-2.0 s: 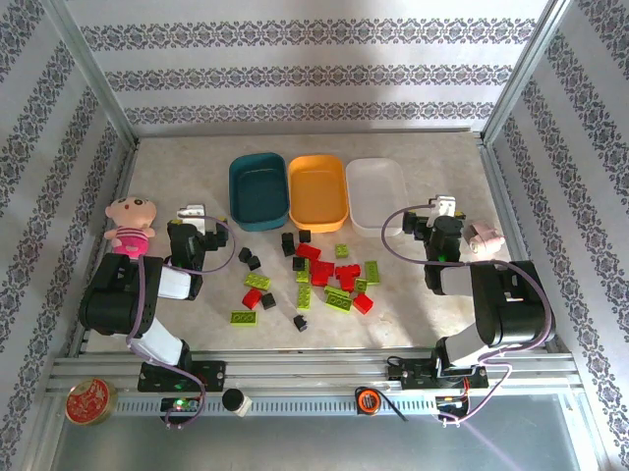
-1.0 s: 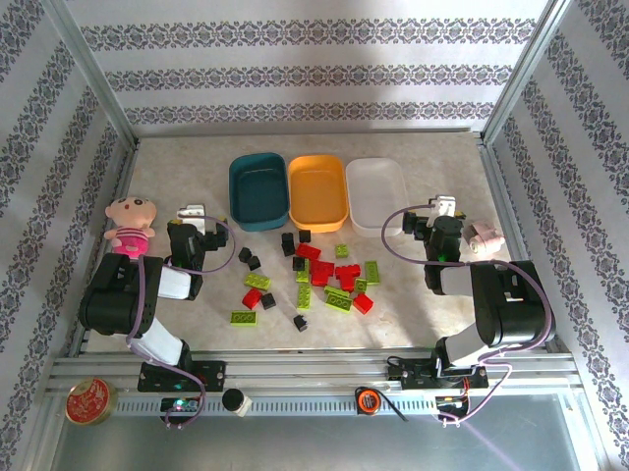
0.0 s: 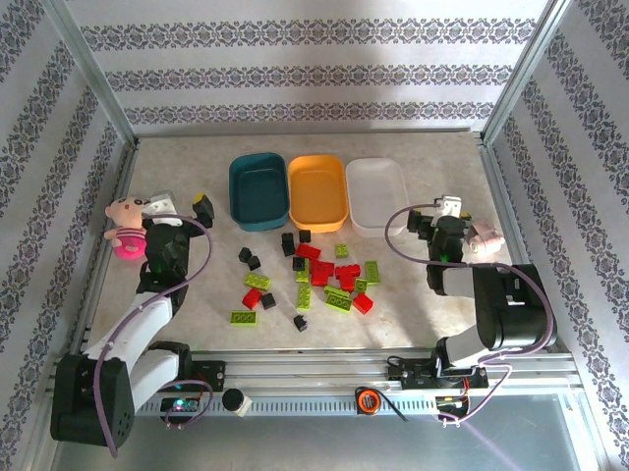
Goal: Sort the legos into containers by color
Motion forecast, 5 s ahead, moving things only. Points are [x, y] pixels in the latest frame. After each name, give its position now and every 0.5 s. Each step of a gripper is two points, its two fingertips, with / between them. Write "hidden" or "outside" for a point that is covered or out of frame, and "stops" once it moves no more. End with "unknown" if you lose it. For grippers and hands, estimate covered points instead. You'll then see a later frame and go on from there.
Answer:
red lego brick: [363, 303] [363, 303] [363, 303] [363, 303] hidden hidden hidden [367, 206] stops
robot's left gripper: [160, 203]/[195, 192] [168, 224]/[184, 204] [169, 215]/[184, 197] [209, 239]/[227, 223] [214, 250]/[233, 234] [218, 251]/[238, 236] [226, 252]/[249, 242] [236, 262]/[260, 257] [244, 262]/[265, 261] [248, 257]/[264, 255] [255, 250]/[266, 249]
robot's right gripper: [421, 202]/[456, 208] [429, 184]/[461, 202] [380, 223]/[409, 230] [353, 294]/[376, 291] [353, 300]/[371, 296] [355, 293]/[365, 290] [372, 200]/[382, 202] [365, 190]/[386, 196] [372, 214]/[395, 220] stops

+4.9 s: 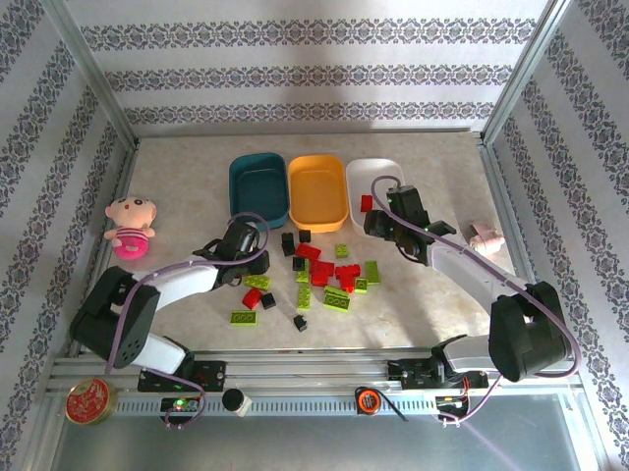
black lego brick: [299, 264] [299, 264] [299, 264] [299, 264] hidden hidden hidden hidden hidden [252, 208] [252, 208]
robot's left gripper: [254, 256]/[264, 255] [254, 197]/[264, 194] [251, 186]/[268, 180] [240, 202]/[263, 193] [215, 240]/[243, 229] [203, 249]/[232, 236] [200, 252]/[229, 239] [199, 255]/[228, 242] [206, 264]/[236, 252] [232, 256]/[253, 250] [243, 243]/[251, 242]
robot's right gripper: [372, 213]/[394, 218] [376, 220]/[398, 226] [378, 239]/[401, 245] [342, 263]/[365, 263] [290, 260]/[311, 257] [284, 256]/[303, 253] [291, 260]/[303, 258] [277, 220]/[286, 219] [253, 192]/[267, 191] [264, 193]/[284, 191] [298, 210]/[318, 208]

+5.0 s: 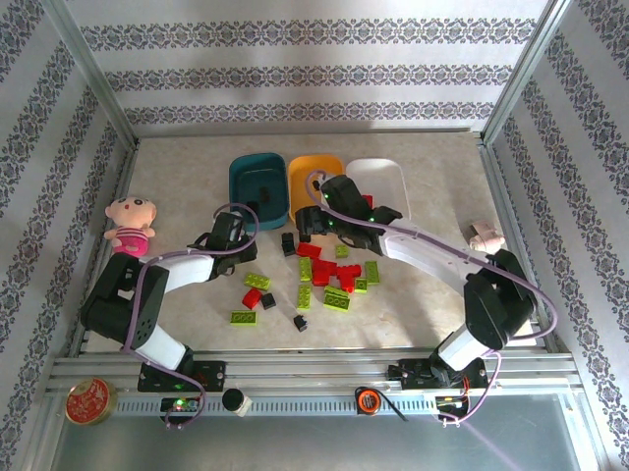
long green lego brick: [336, 302] [336, 302] [336, 302] [336, 302] hidden hidden hidden hidden hidden [319, 202] [312, 198]
long green lego brick: [337, 292] [337, 292] [337, 292] [337, 292] [337, 292] [333, 292] hidden hidden hidden [322, 291] [322, 291]
robot's left gripper: [243, 243]/[251, 242] [243, 197]/[250, 195] [250, 177]/[263, 172] [241, 176]/[266, 164] [238, 229]/[265, 221] [231, 239]/[259, 230] [229, 241]/[258, 232] [228, 244]/[257, 235] [225, 243]/[255, 234] [224, 246]/[254, 237] [220, 254]/[250, 246]
robot's right gripper: [299, 210]/[319, 209] [322, 219]/[343, 218] [343, 242]/[364, 242] [352, 262]/[373, 263] [329, 296]/[352, 291] [319, 308]/[339, 302] [313, 312]/[332, 302] [318, 312]/[328, 305] [324, 289]/[332, 286] [310, 197]/[318, 197] [300, 188]/[319, 187]

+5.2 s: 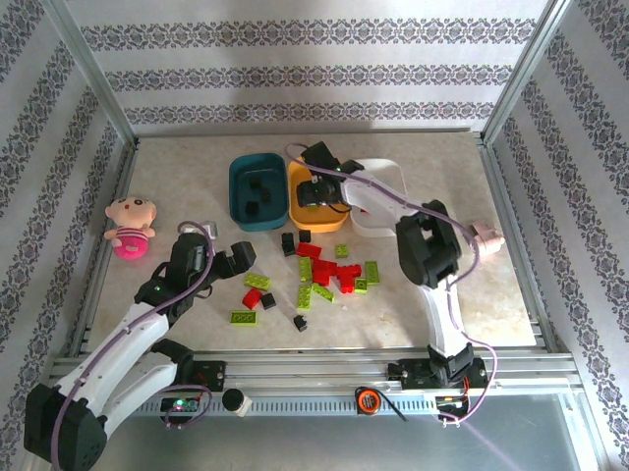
black lego brick: [300, 323] [300, 323] hidden hidden hidden [245, 213] [245, 215] hidden hidden hidden hidden
robot's left gripper: [217, 254]/[247, 245] [205, 253]/[236, 243] [205, 258]/[236, 249] [206, 259]/[237, 250] [203, 258]/[234, 248] [203, 259]/[235, 249] [215, 273]/[244, 265] [226, 305]/[260, 305] [228, 313]/[256, 315] [244, 284]/[266, 285] [294, 196]/[314, 195]
robot's right gripper: [303, 191]/[324, 190] [293, 288]/[315, 276] [291, 333]/[305, 321] [293, 320]/[300, 316] [287, 263]/[293, 260] [253, 202]/[258, 200] [242, 199]/[261, 194] [271, 221]/[292, 216] [287, 219]/[309, 214] [309, 221]/[331, 218] [335, 240]/[358, 238]

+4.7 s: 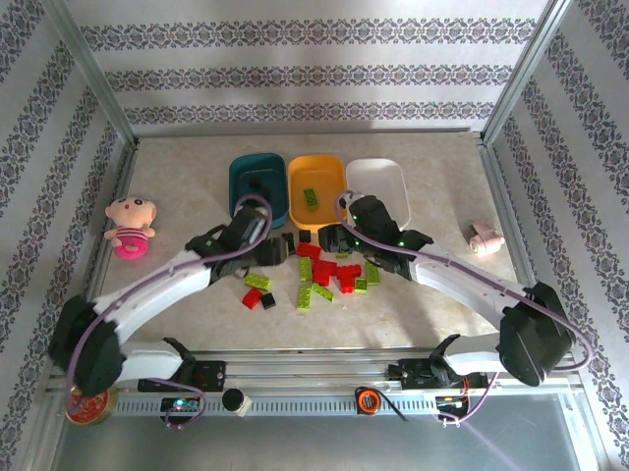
robot's left gripper: [258, 247]/[279, 246] [306, 188]/[325, 186] [305, 181]/[334, 179] [261, 226]/[291, 223] [241, 241]/[272, 238] [239, 246]/[270, 241] [238, 246]/[269, 242] [237, 248]/[268, 243] [237, 248]/[268, 243] [235, 248]/[266, 242] [226, 257]/[257, 252]
robot's right gripper: [321, 226]/[344, 224] [341, 248]/[364, 247] [338, 273]/[357, 272] [332, 272]/[349, 270] [333, 272]/[347, 269] [337, 271]/[353, 267] [334, 277]/[347, 273] [331, 279]/[347, 274] [333, 278]/[344, 275] [343, 259]/[351, 258] [361, 185]/[369, 186]

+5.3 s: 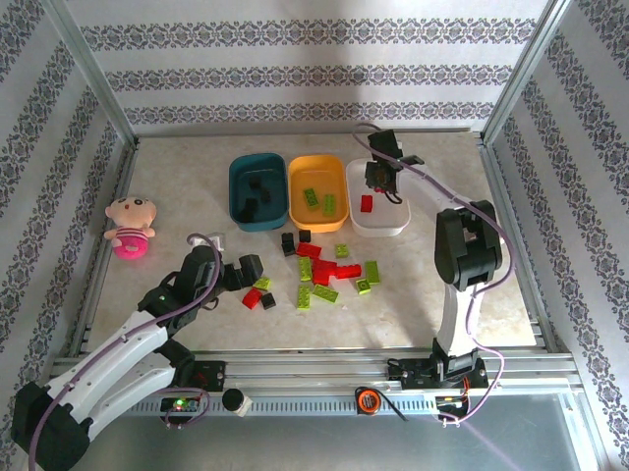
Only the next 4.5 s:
red lego brick: [253, 298] hidden hidden hidden [252, 296] hidden [253, 299] [253, 299] hidden [382, 207]
robot's left gripper: [223, 264]/[254, 258] [226, 275]/[253, 269] [239, 297]/[265, 297] [237, 292]/[262, 293] [236, 300]/[257, 301] [237, 301]/[257, 304] [245, 287]/[265, 290] [248, 291]/[261, 293] [280, 250]/[291, 251] [361, 187]/[372, 188]
robot's right gripper: [377, 170]/[385, 172] [369, 171]/[389, 175] [356, 207]/[377, 209] [358, 206]/[380, 208] [359, 209]/[381, 211] [363, 206]/[385, 209] [363, 206]/[385, 209] [363, 208]/[385, 211] [372, 214]/[394, 218] [386, 230]/[408, 235]

